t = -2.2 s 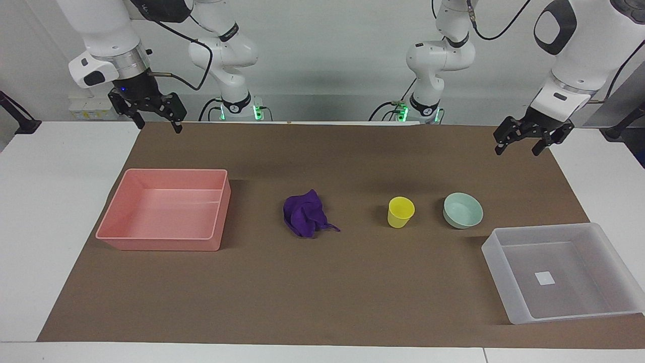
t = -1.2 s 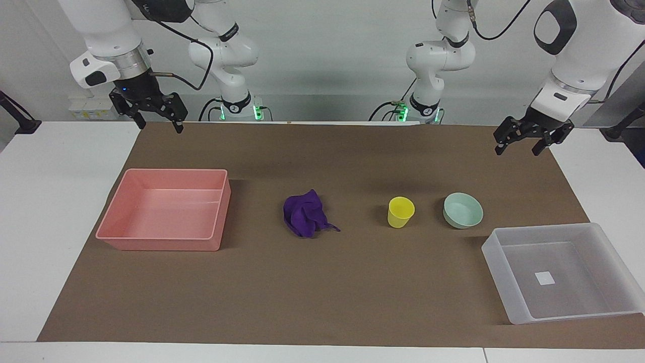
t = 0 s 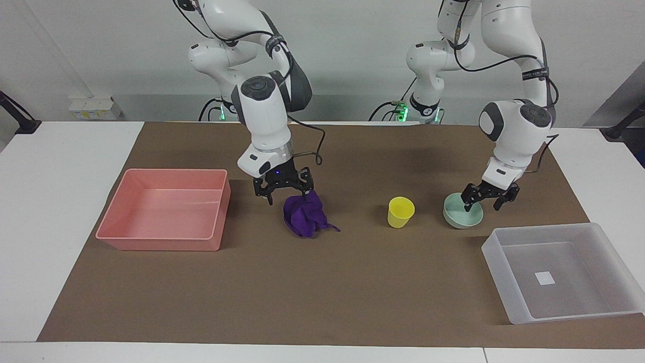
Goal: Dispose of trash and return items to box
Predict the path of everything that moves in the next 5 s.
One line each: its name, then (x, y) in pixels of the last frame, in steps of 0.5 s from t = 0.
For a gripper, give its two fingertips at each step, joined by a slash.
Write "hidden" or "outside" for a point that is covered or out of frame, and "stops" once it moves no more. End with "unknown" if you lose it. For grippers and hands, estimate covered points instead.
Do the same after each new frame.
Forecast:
purple cloth: (307, 214) (307, 215) (307, 216) (303, 214) (279, 196) (268, 181) (235, 171) (191, 180) (175, 204) stops
pale green bowl: (463, 211) (462, 211) (476, 210) (526, 219) (556, 263) (551, 284) (546, 289) stops
robot's left gripper: (466, 214)/(493, 213) (474, 218)/(479, 217) (501, 205)/(502, 205) (552, 217)/(553, 217) (580, 260)/(581, 260) (571, 283)/(572, 283) (557, 284)/(565, 282) (539, 257)/(572, 254) (470, 222)/(503, 225) (417, 213)/(447, 217) (403, 214)/(424, 217)
robot's right gripper: (276, 209)/(306, 206) (288, 224)/(316, 220) (295, 225)/(313, 222) (299, 218)/(301, 217) (279, 197)/(281, 197) (255, 179)/(257, 179) (188, 168)/(190, 168) (153, 194)/(155, 194) (170, 209)/(172, 209) (165, 212)/(181, 212) (151, 192)/(182, 193)

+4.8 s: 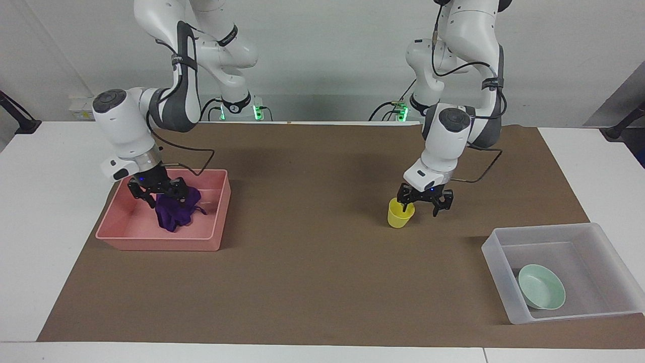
yellow cup: (401, 212) (401, 212) (404, 214) (463, 225) (552, 268) (542, 281) stops
robot's left gripper: (404, 212)/(432, 216) (409, 216)/(417, 217) (443, 216)/(444, 216) (535, 235)/(536, 235) (567, 267)/(567, 266) (555, 279)/(556, 278) (546, 280)/(560, 275) (527, 254)/(563, 253) (492, 192)/(530, 194) (494, 153)/(533, 154) (494, 143)/(531, 145)
robot's right gripper: (154, 205)/(182, 205) (159, 175)/(191, 177) (147, 136)/(183, 140) (139, 121)/(174, 125) (140, 121)/(176, 125) stops

